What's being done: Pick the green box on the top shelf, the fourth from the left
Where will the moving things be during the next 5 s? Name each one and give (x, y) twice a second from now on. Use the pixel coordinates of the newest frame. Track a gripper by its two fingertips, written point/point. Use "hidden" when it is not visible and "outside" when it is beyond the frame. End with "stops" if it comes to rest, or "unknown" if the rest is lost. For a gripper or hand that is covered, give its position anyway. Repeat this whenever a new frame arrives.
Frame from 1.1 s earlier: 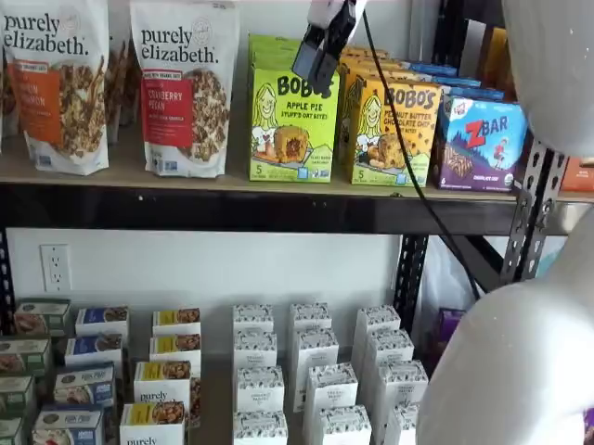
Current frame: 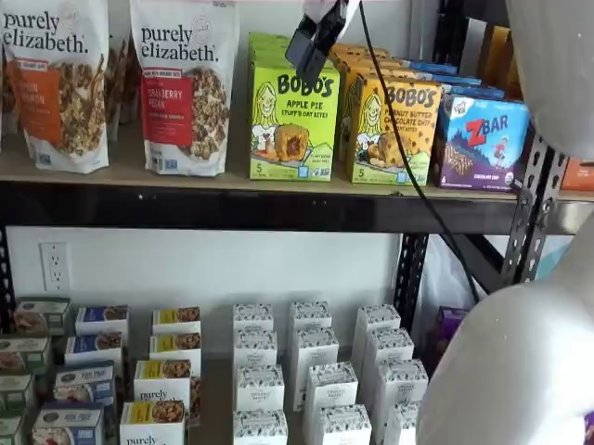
robot gripper: (307, 82)/(291, 60) (303, 80)/(290, 56) (298, 78)/(289, 53) (302, 83)/(293, 57) (308, 90)/(298, 64) (312, 95)/(301, 70) (313, 101)/(302, 77) (313, 107)/(303, 83) (310, 109)/(303, 85) stops

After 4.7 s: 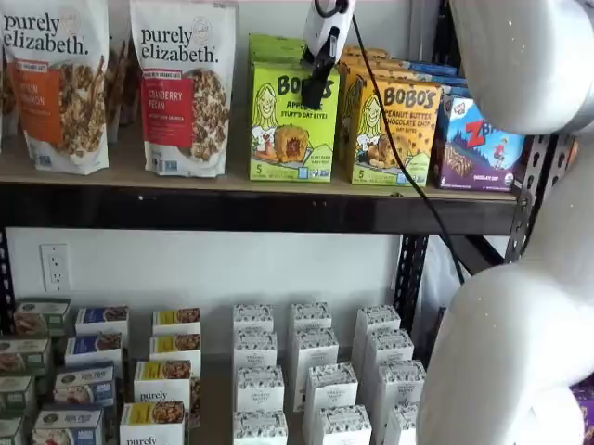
green Bobo's apple pie box: (293, 123) (293, 123) (293, 123) (293, 122) (293, 121) (292, 121) (296, 120) (304, 120) (312, 128) (323, 140) (333, 151)
robot gripper: (310, 108)/(303, 85) (308, 106)/(304, 93) (307, 106)/(304, 94) (308, 104)/(305, 92) (307, 104)/(304, 92) (306, 103)/(303, 90) (310, 100)/(307, 88) (318, 98)/(314, 86) (328, 104)/(324, 92) (339, 116)/(334, 103) (350, 127)/(345, 115)

